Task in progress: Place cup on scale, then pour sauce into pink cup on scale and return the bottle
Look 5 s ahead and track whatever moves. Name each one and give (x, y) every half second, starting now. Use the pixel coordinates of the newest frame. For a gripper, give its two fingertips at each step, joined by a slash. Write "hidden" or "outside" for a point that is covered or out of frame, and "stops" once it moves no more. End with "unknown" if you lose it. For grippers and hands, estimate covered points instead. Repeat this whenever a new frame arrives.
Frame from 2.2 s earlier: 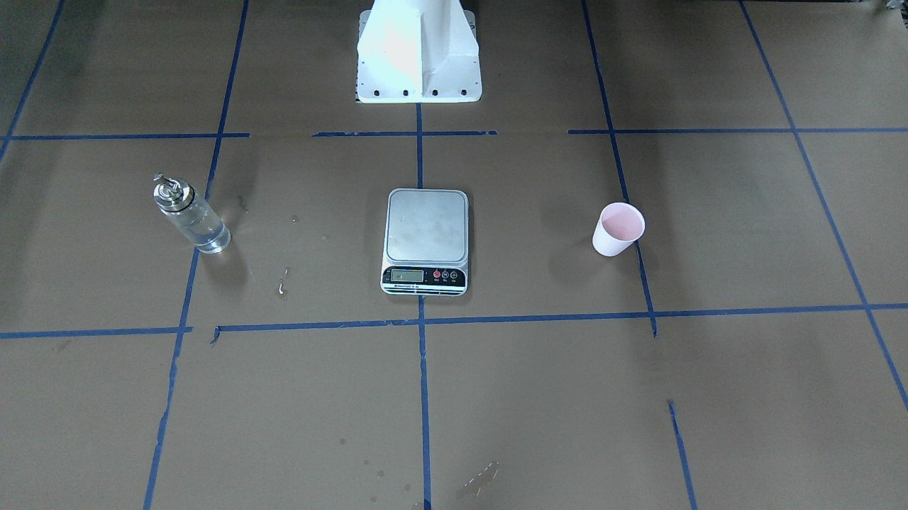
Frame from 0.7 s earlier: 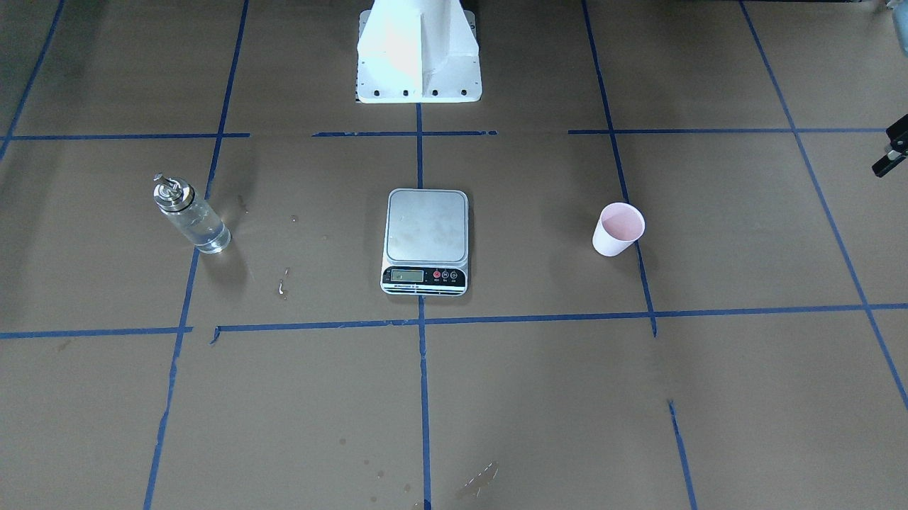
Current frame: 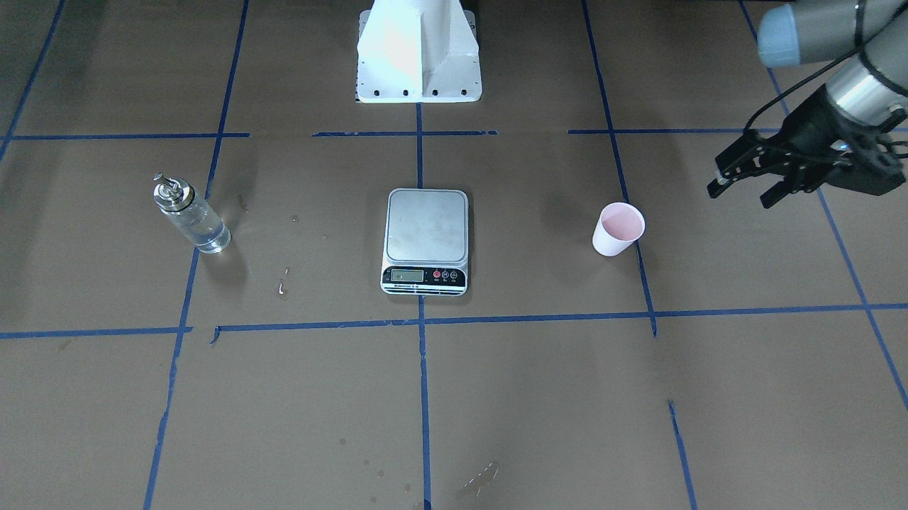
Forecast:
pink cup: (617, 229) (617, 229) (617, 229) (617, 229) (617, 229) (617, 229) (615, 220) (613, 209) (558, 210) (492, 214) (434, 217)
robot's left gripper: (754, 204)/(705, 196) (692, 207)/(645, 209) (678, 212)/(633, 216) (666, 215)/(621, 217) (662, 220)/(617, 222) (656, 222)/(618, 224) (639, 224)/(626, 225) (633, 211)/(631, 211) (586, 186)/(584, 186) (488, 189)/(486, 190) (453, 208)/(452, 209)

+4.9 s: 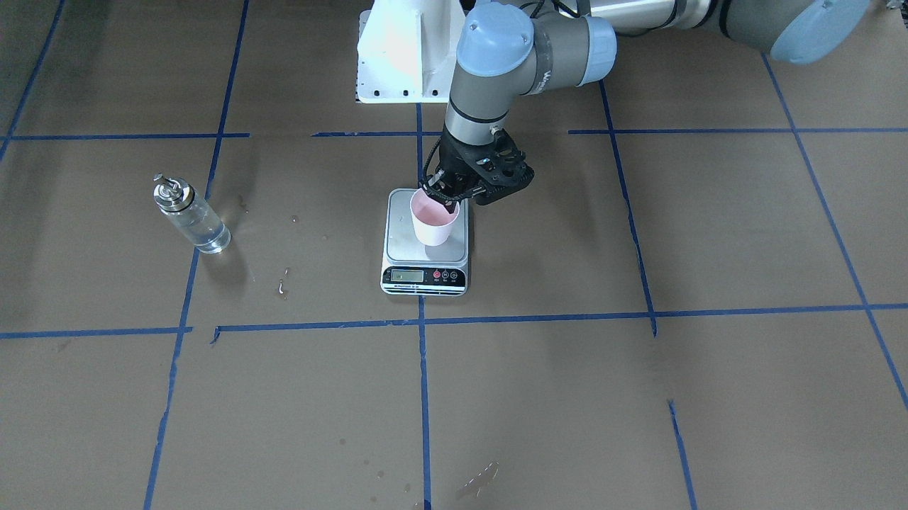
robot's left gripper: (454, 207)/(452, 208) (447, 208)/(445, 209) (446, 207)/(444, 207) (455, 204)/(440, 209) (475, 169)/(427, 178) (515, 155)/(463, 160) (586, 158)/(530, 160) (651, 171)/(590, 171) (705, 178)/(642, 177) (777, 181)/(711, 174) (853, 185)/(782, 175)
robot's right gripper: outside outside outside outside outside outside (78, 102)/(14, 102) (176, 120)/(118, 117) (194, 147)/(137, 145) (210, 182)/(156, 181) (220, 198)/(166, 197)

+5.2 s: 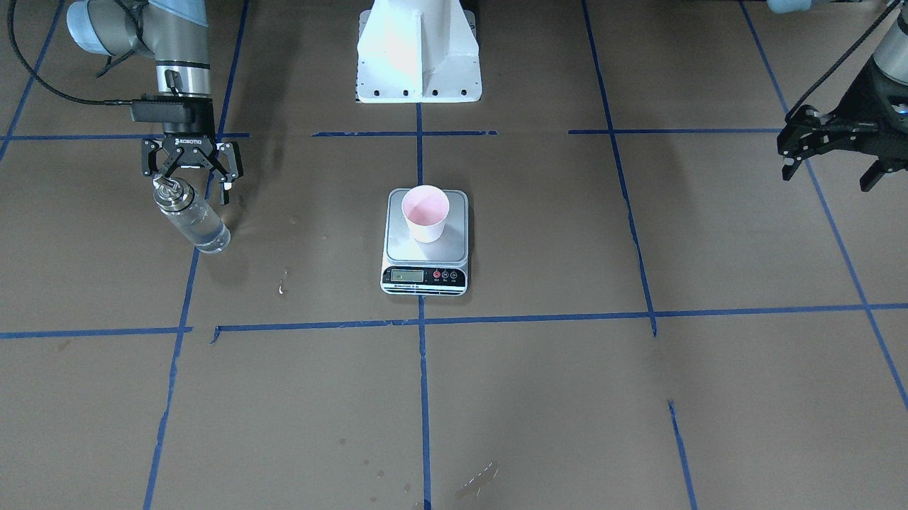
clear glass bottle with metal spout: (194, 217) (194, 217) (194, 217) (194, 217) (195, 217) (197, 216) (216, 210) (249, 199) (283, 188) (294, 188) (306, 187)
robot's left gripper: (860, 186)/(788, 176) (868, 186)/(795, 176) (869, 186)/(796, 176) (869, 186)/(796, 176) (869, 186)/(795, 176) (871, 186)/(797, 176) outside/(841, 172) outside outside outside outside
robot's right gripper: (224, 204)/(171, 203) (226, 212)/(173, 210) (221, 223)/(167, 220) (217, 230)/(163, 227) (220, 236)/(176, 233) (221, 238)/(179, 239) (244, 234)/(197, 233) (277, 223)/(227, 223) (305, 212)/(258, 209) (315, 201)/(277, 190) (319, 208)/(288, 194)

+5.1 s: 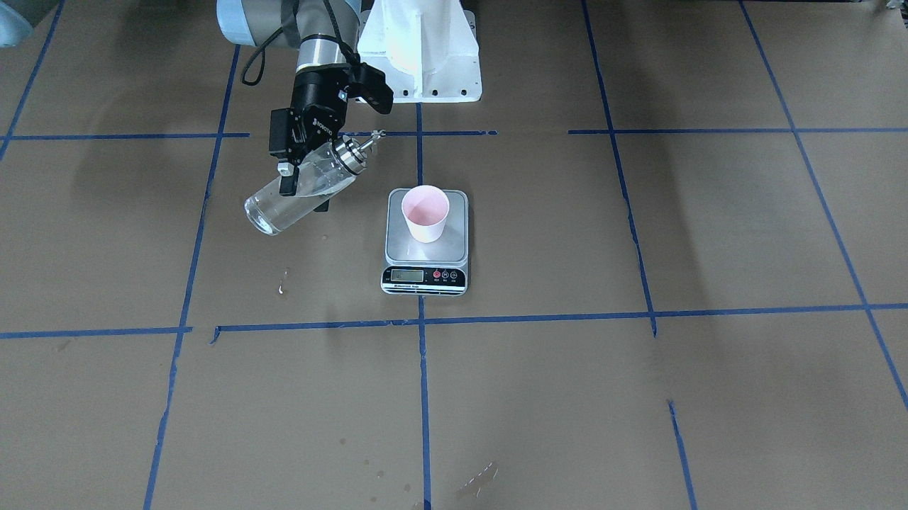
clear glass bottle with metal spout: (308, 187) (325, 204) (329, 207) (332, 208) (334, 209) (331, 206) (327, 202) (322, 200) (316, 202) (318, 197) (322, 190)
robot's right gripper: (319, 211)/(290, 197) (329, 228)/(308, 214) (335, 238)/(321, 224) (334, 235)/(329, 219) (328, 234)/(328, 216) (321, 230)/(329, 211) (318, 226)/(331, 207) (316, 225)/(325, 204) (313, 229)/(312, 207) (322, 230)/(310, 210) (334, 222)/(309, 204)

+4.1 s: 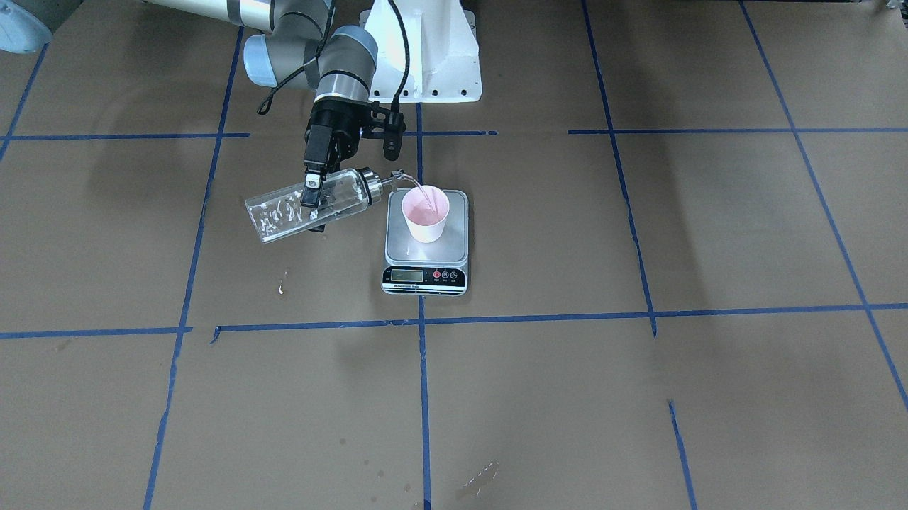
clear glass bottle with metal spout: (315, 203) (319, 195) (323, 188) (300, 187) (252, 194) (205, 200) (178, 210) (166, 225) (164, 235) (168, 237) (175, 238)
robot's right gripper: (315, 230)/(310, 208) (325, 230)/(310, 210) (337, 219)/(308, 201) (328, 199)/(284, 188) (281, 201)/(230, 198) (227, 223)/(178, 219) (203, 234)/(160, 228) (186, 253)/(148, 244) (178, 262)/(141, 252) (190, 259)/(153, 249) (194, 260)/(157, 251)

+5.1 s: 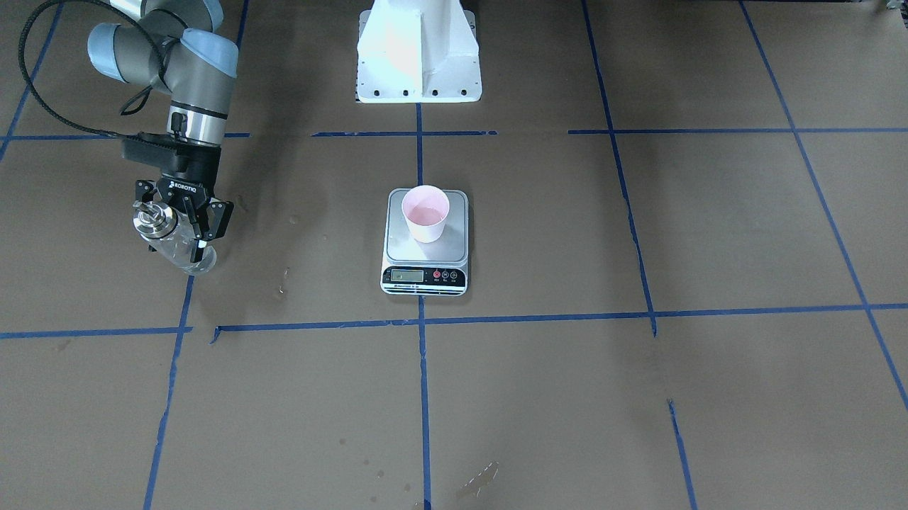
robot's right gripper: (194, 261)/(157, 251) (197, 262)/(161, 252) (198, 261)/(163, 251) (196, 262)/(159, 252) (195, 262)/(159, 252) (198, 261)/(155, 249) (204, 258)/(152, 244) (207, 256)/(155, 242) (207, 249)/(157, 235) (206, 242)/(155, 228) (208, 221)/(157, 209)

